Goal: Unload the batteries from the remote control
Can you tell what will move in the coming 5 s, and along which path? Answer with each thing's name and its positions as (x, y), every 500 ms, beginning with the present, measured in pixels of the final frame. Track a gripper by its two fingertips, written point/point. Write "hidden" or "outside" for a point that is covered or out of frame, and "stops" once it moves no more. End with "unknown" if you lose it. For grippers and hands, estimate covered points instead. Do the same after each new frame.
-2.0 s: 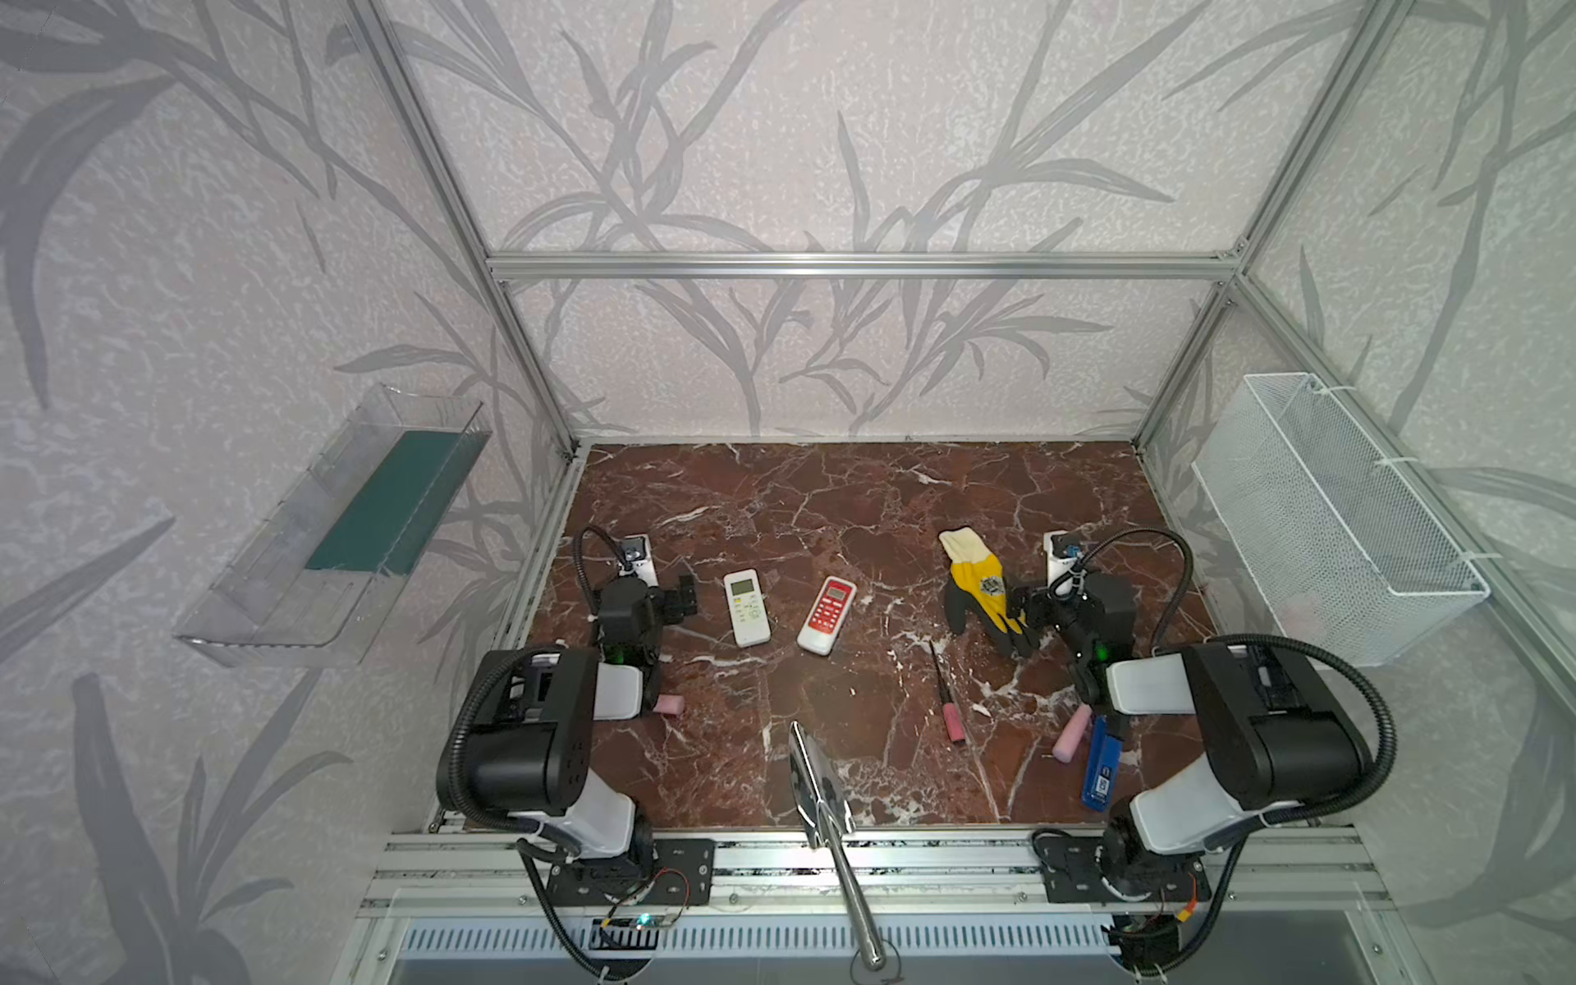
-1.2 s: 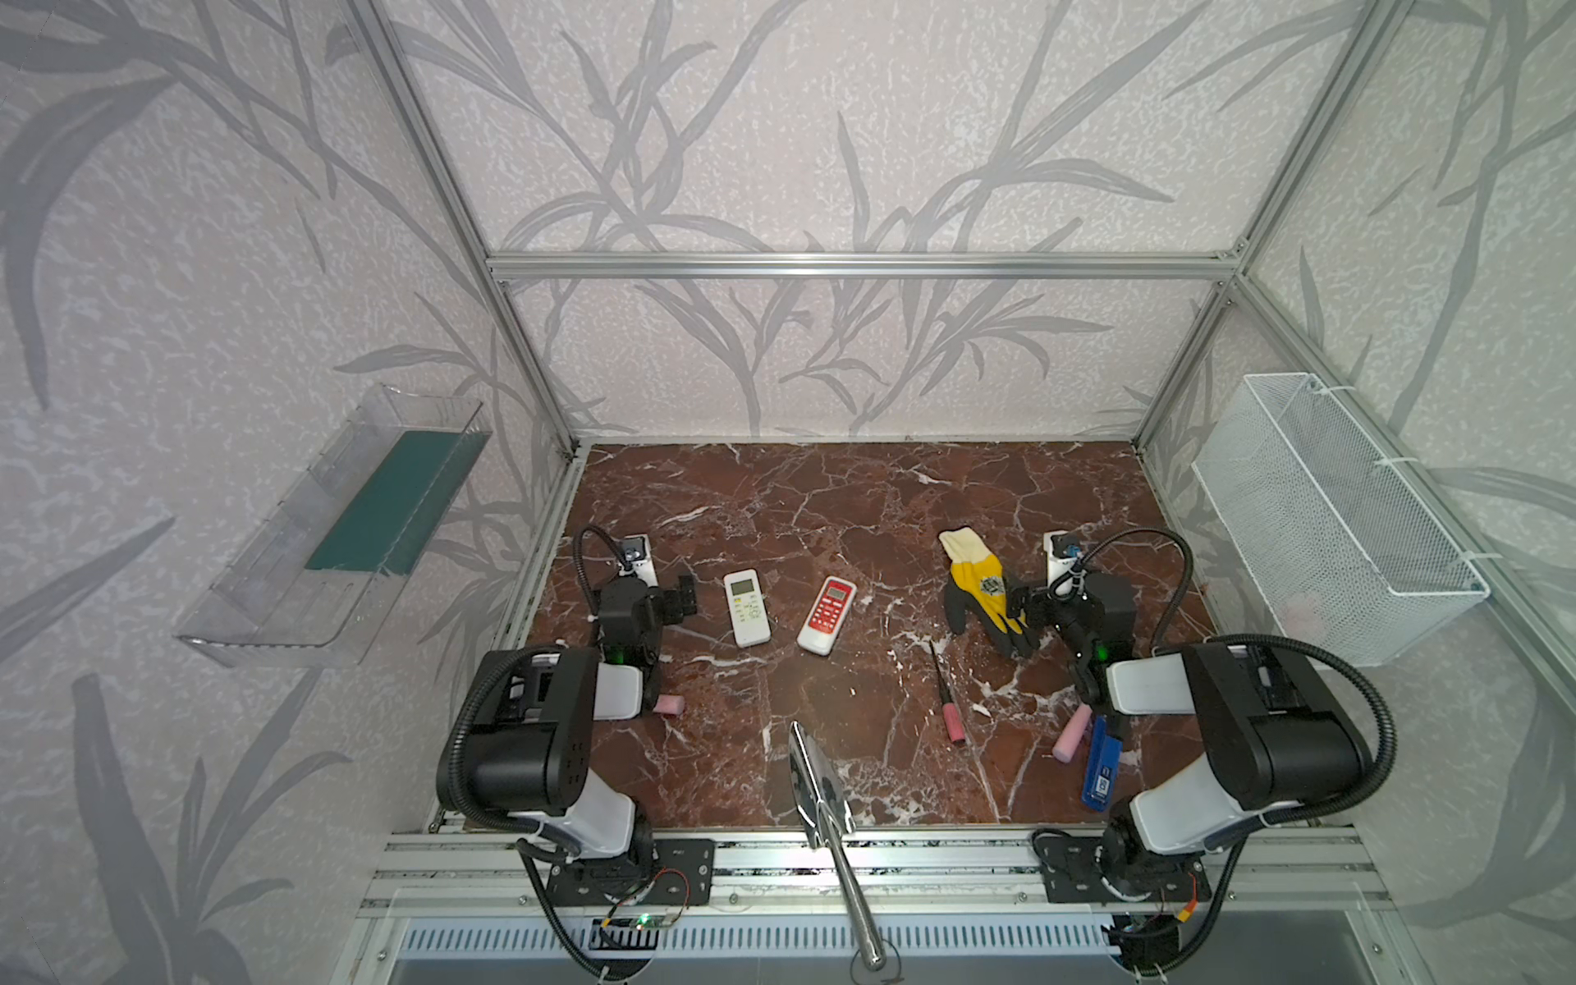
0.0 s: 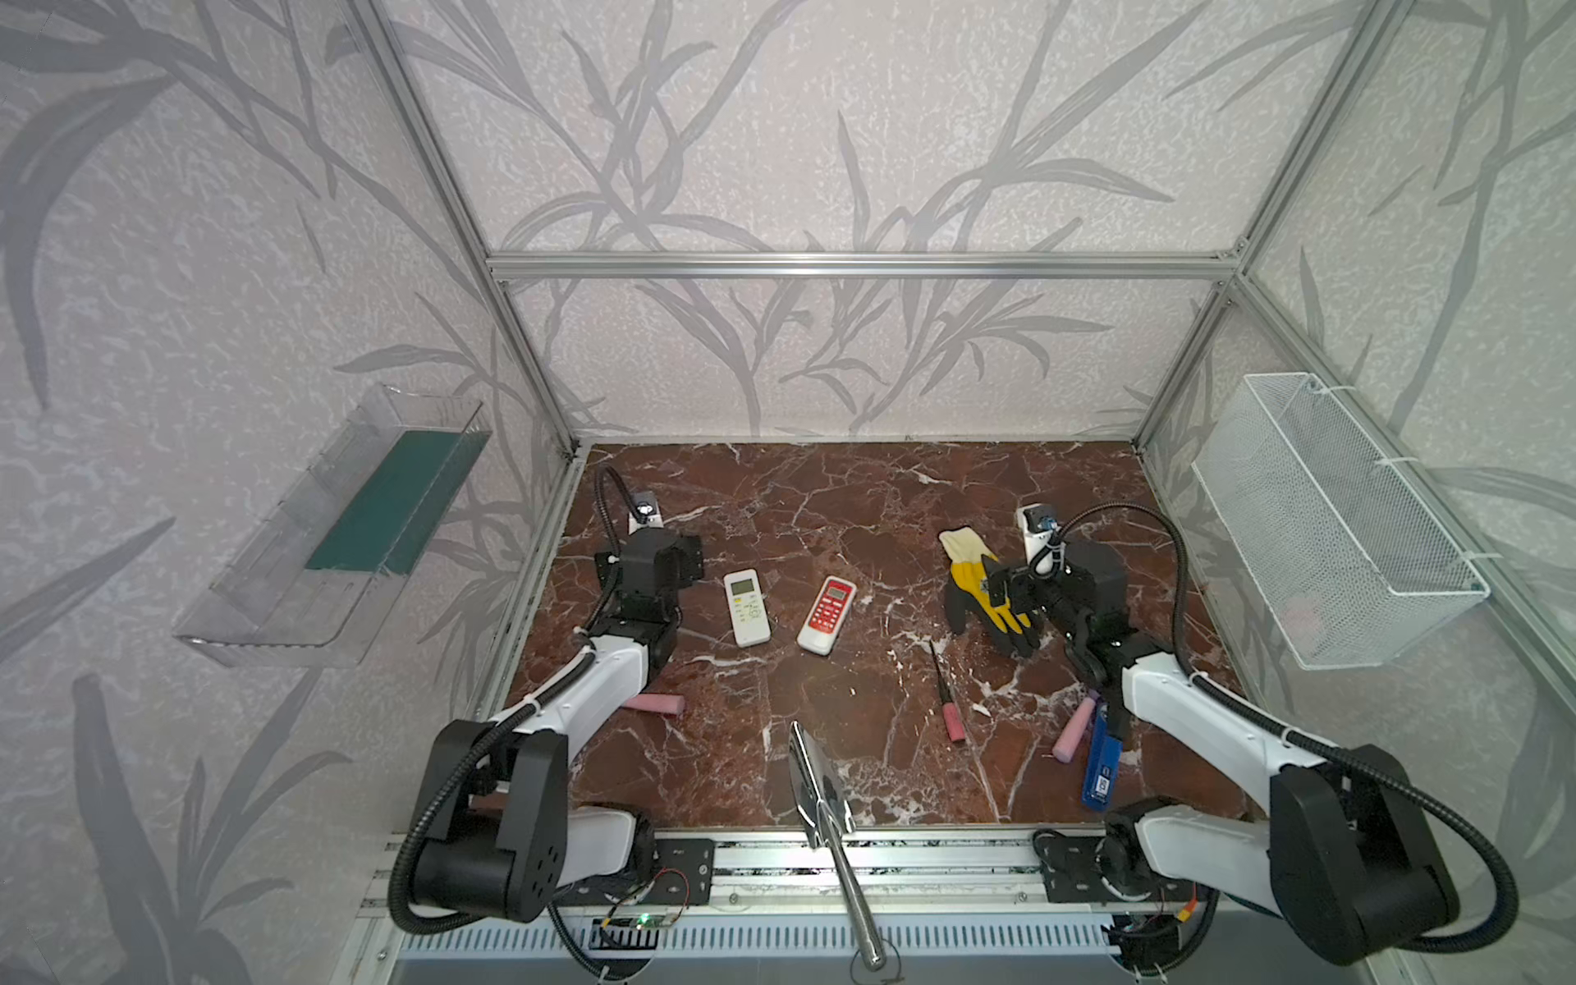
red and white remote control: (827, 613) (827, 613) (827, 613) (827, 613) (827, 613) (831, 605) (836, 595) (848, 576) (862, 574) stops
robot's left gripper: (613, 543)/(678, 533) (686, 574)/(749, 577) (710, 586)/(769, 575) (767, 590)/(825, 589) (806, 591)/(861, 603) (817, 597)/(853, 605) (824, 580)/(854, 585) (835, 561)/(863, 554) (850, 554)/(875, 543) (848, 558)/(872, 545) (825, 556)/(875, 534)
robot's right gripper: (984, 557)/(1044, 540) (958, 602)/(1015, 590) (952, 623)/(1009, 614) (951, 626)/(1007, 616) (948, 629)/(1004, 619) (950, 633)/(1005, 623) (932, 624)/(984, 615) (898, 605)/(934, 599) (859, 599)/(879, 594) stops

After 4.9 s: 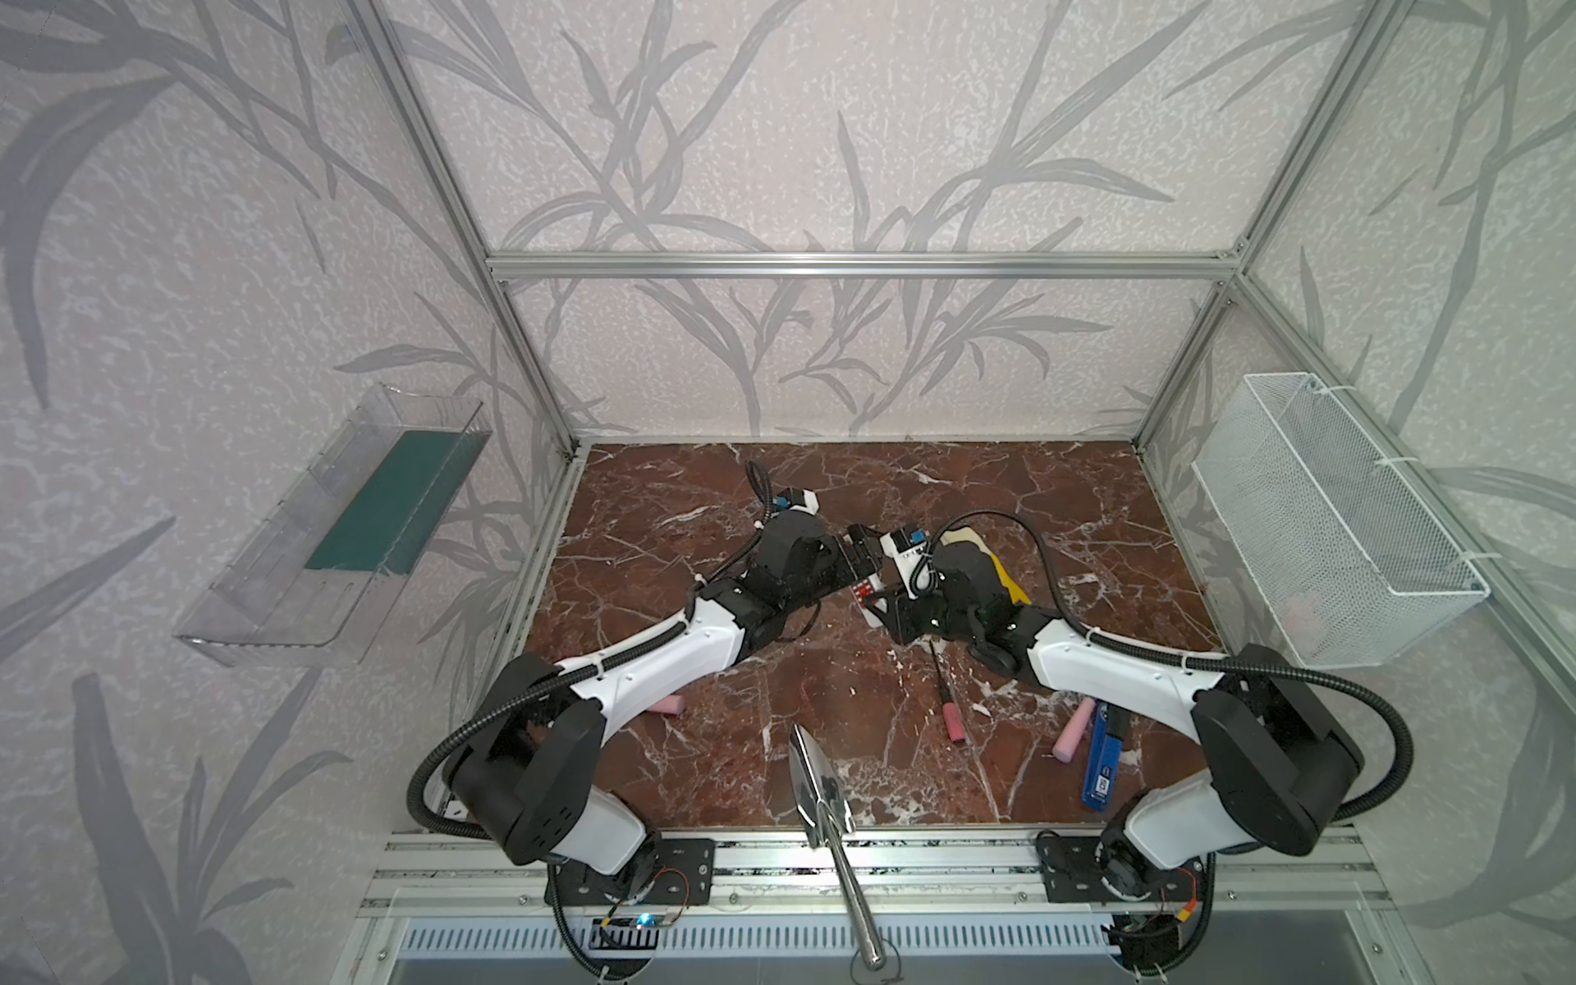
red and white remote control: (864, 576) (857, 566) (869, 570) (873, 568) (865, 566) (826, 562) (820, 550) (814, 539) stops
small white battery cover: hidden hidden hidden hidden hidden (854, 581) (851, 565) (848, 550) (850, 540) stops
robot's left gripper: (833, 559)/(880, 535) (798, 539)/(855, 518) (822, 552)/(864, 532) (851, 541)/(862, 534) (853, 543)/(860, 539) (804, 540)/(809, 536) (800, 540)/(804, 538) (790, 522)/(793, 520) stops
robot's right gripper: (863, 601)/(870, 597) (878, 595)/(885, 587) (883, 582)/(890, 574) (878, 572)/(886, 564) (865, 581)/(898, 549) (861, 602)/(911, 556) (874, 571)/(913, 565) (845, 547)/(864, 550) (841, 536)/(851, 539) stops

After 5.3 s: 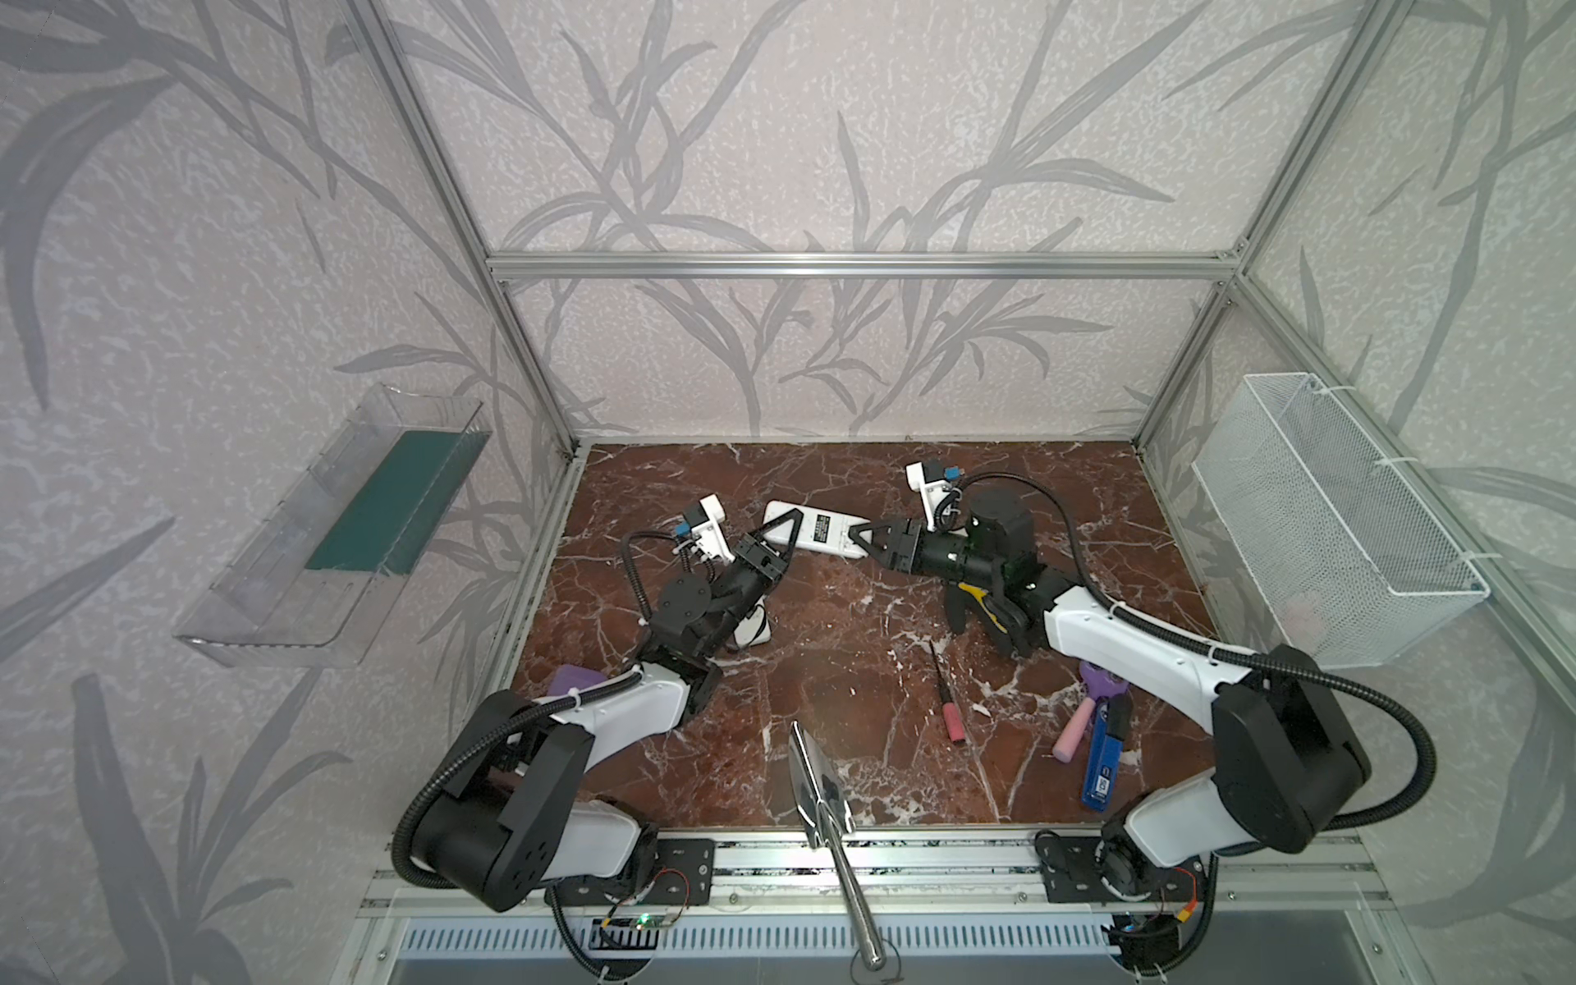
red and white remote control: (818, 529) (818, 532) (815, 534) (812, 537) (803, 549) (804, 563) (805, 566) (809, 573) (815, 583) stops
small white battery cover: (855, 537) (857, 539) (857, 539) (862, 539) (878, 545) (899, 574) (892, 586) (889, 586) (889, 586) (889, 586) hidden
robot's left gripper: (798, 516)/(799, 513) (798, 517)/(799, 514) (798, 520)/(800, 516) (798, 521)/(800, 517) (781, 537)/(785, 533) (788, 548)/(792, 544) (790, 550)/(794, 547) (790, 551)/(794, 548) (793, 561)/(797, 559) (803, 574)/(808, 571) (805, 571)/(810, 569)
robot's right gripper: (851, 531)/(864, 534) (855, 532)/(862, 534) (858, 531)/(861, 531) (853, 532)/(855, 532) (874, 530)/(876, 531) (894, 576)/(896, 577) (886, 577)/(889, 577) (888, 571)/(913, 575) (869, 562)/(898, 543) (820, 631)/(842, 581) (813, 611)/(837, 566)

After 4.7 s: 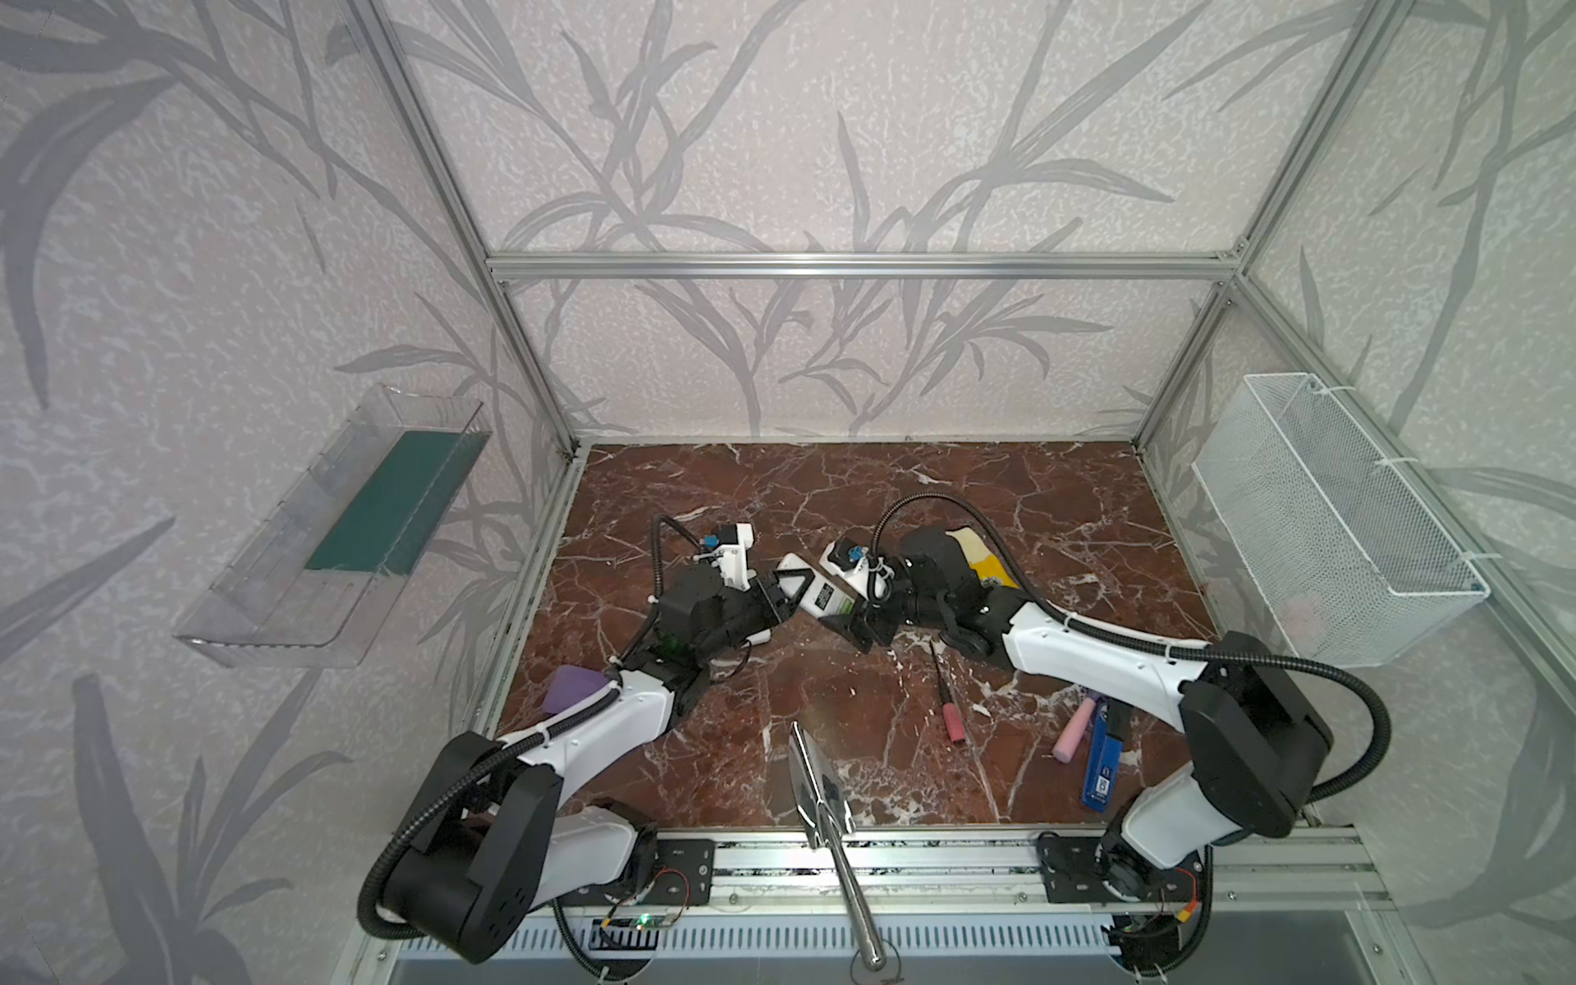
red and white remote control: (820, 593) (818, 589) (823, 589) (847, 608) (867, 635) stops
robot's left gripper: (805, 574)/(810, 572) (805, 573)/(809, 571) (802, 576)/(811, 572) (772, 584)/(812, 565) (748, 603)/(793, 578) (747, 604)/(791, 579) (747, 606)/(792, 580) (746, 605)/(790, 579) (745, 603)/(790, 578) (745, 603)/(790, 578) (755, 593)/(801, 573)
robot's right gripper: (820, 619)/(844, 571) (812, 612)/(831, 577) (812, 614)/(828, 586) (837, 623)/(859, 603) (857, 651)/(882, 635) (854, 645)/(881, 630) (850, 648)/(883, 631) (847, 651)/(887, 630) (837, 688)/(875, 664) (818, 686)/(854, 663) (903, 680)/(929, 667)

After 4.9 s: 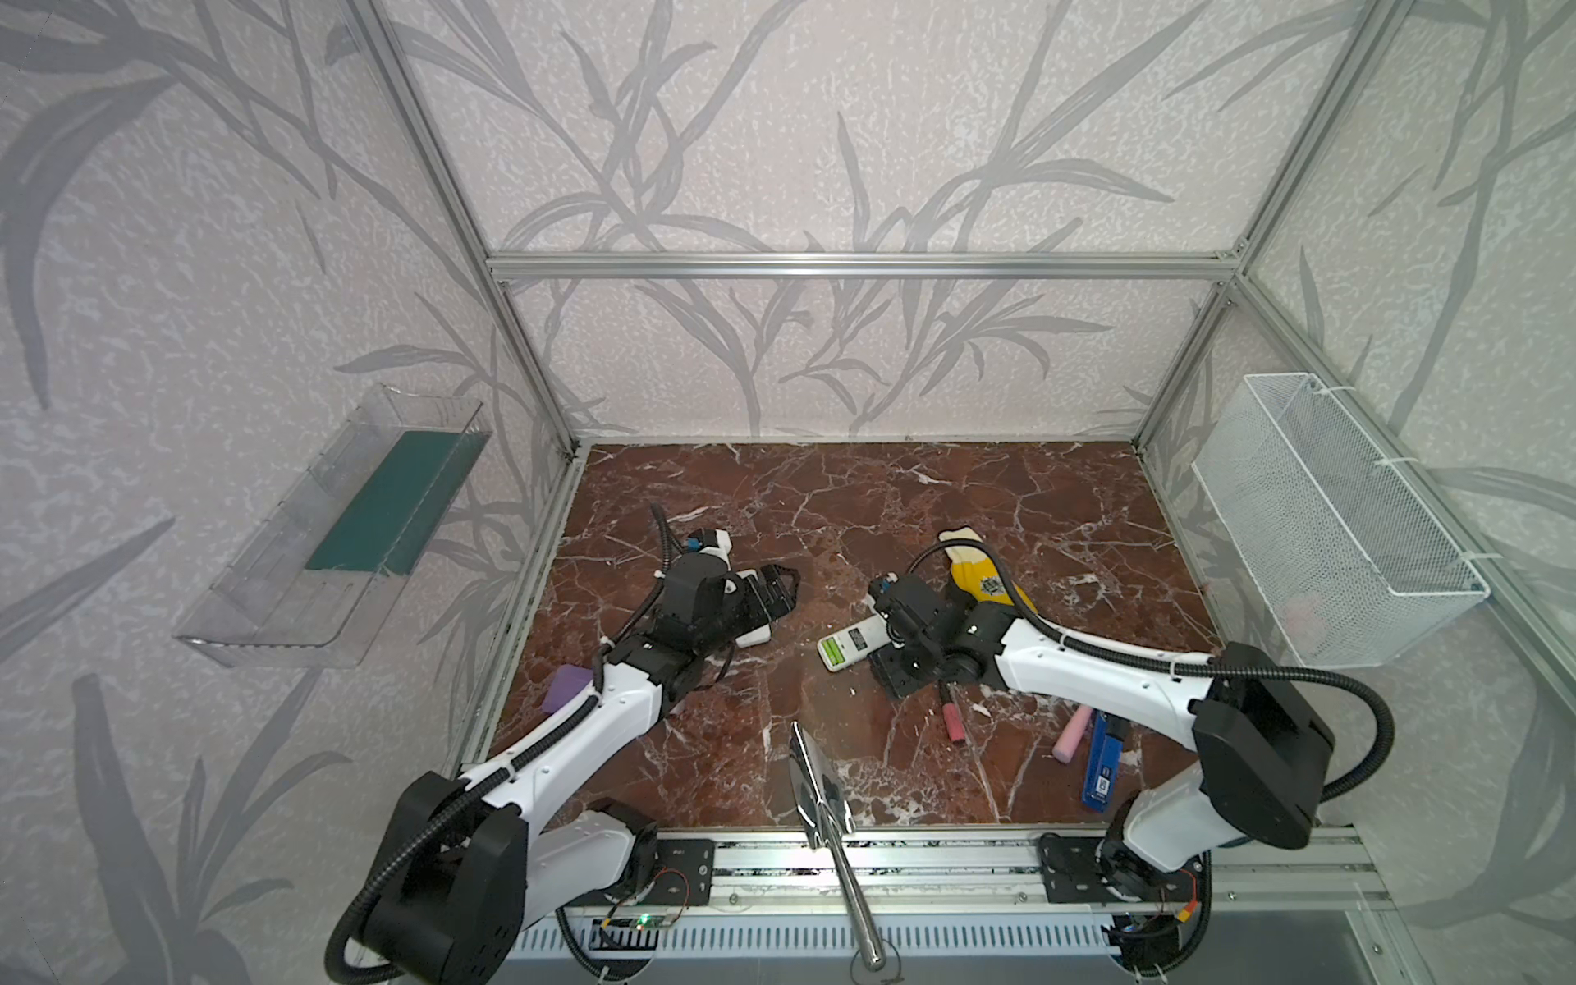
red-handled screwdriver: (946, 692) (946, 692) (941, 692) (925, 680) (908, 668) (889, 657) (873, 648) (861, 646) (846, 641) stops
robot's left gripper: (749, 596)/(796, 574) (778, 592)/(824, 575) (782, 592)/(829, 576) (786, 597)/(831, 581) (820, 598)/(854, 587) (844, 588)/(866, 579) (853, 580)/(854, 580) (838, 581)/(839, 580) (814, 580)/(815, 579) (803, 579)/(804, 578) (801, 580)/(802, 579)
robot's right gripper: (874, 673)/(909, 654) (947, 707)/(970, 699) (943, 720)/(957, 717) (941, 717)/(953, 714) (904, 689)/(913, 683) (881, 681)/(890, 675) (872, 668)/(881, 663) (863, 666)/(874, 659) (859, 649)/(883, 624) (849, 676)/(871, 640) (845, 660)/(862, 635)

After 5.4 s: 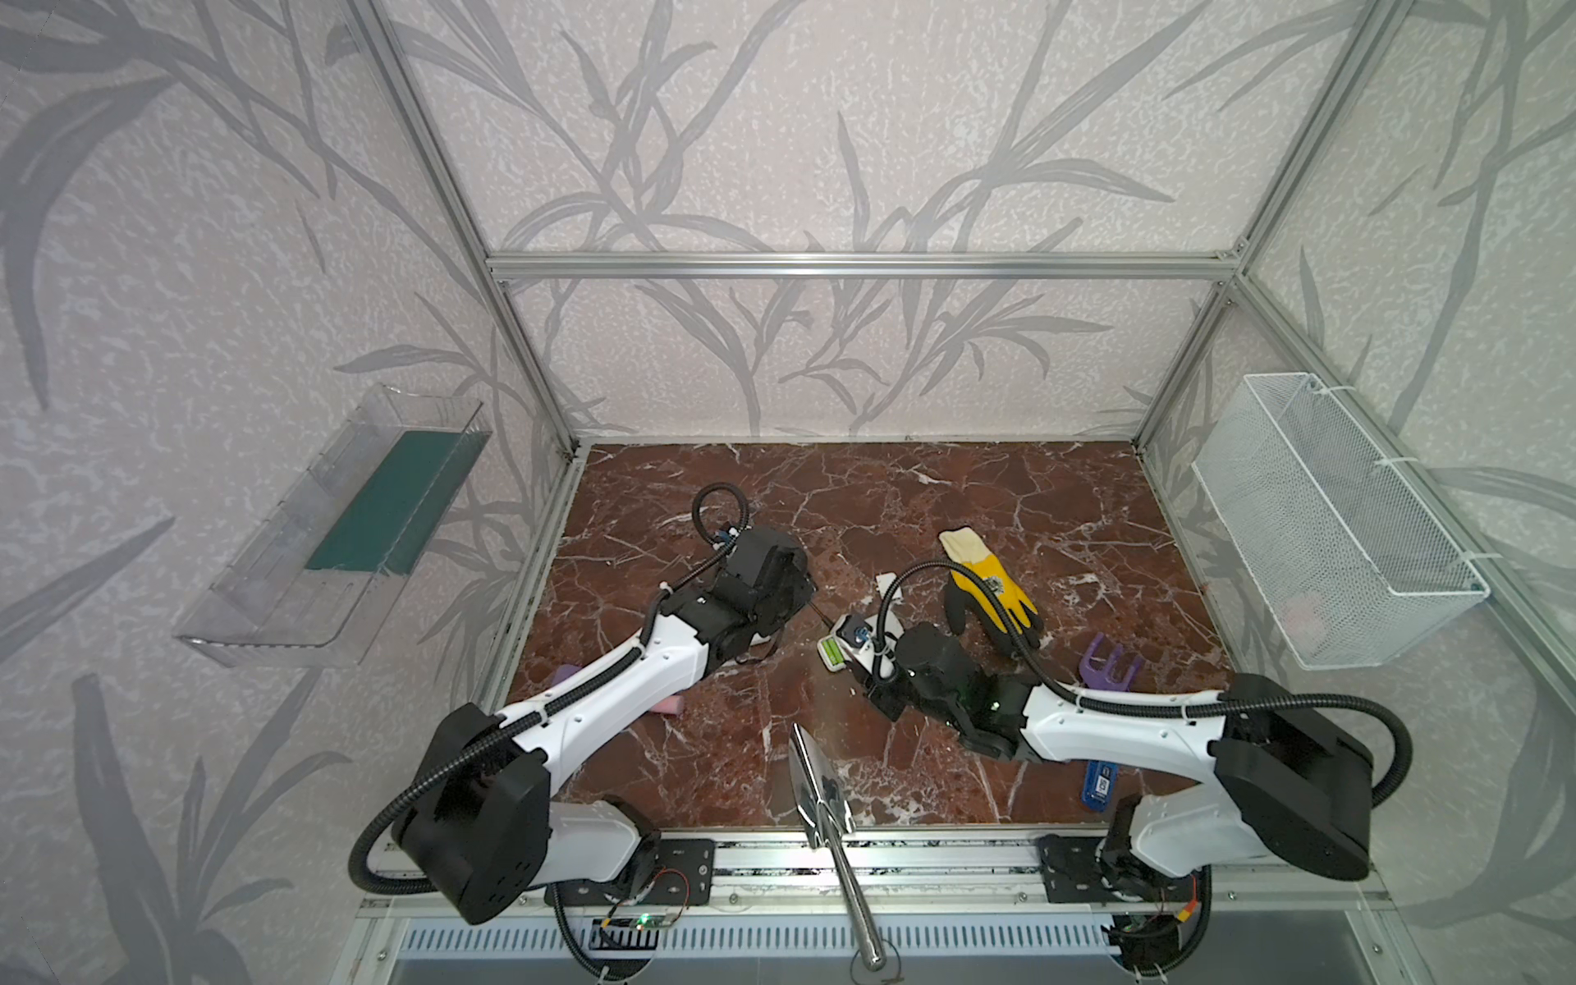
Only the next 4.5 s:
robot's left gripper: (801, 580)/(803, 579) (799, 579)/(801, 578) (803, 581)/(803, 580) (789, 591)/(808, 573) (745, 587)/(788, 562) (754, 560)/(811, 593) (803, 592)/(814, 642) (825, 610)/(826, 640) (822, 636)/(822, 639) (820, 639)/(820, 640)
robot's right gripper: (846, 662)/(858, 644) (849, 656)/(857, 644) (852, 660)/(860, 648) (851, 669)/(859, 656) (863, 675)/(871, 663) (878, 653)/(887, 643) (879, 668)/(887, 658) stops

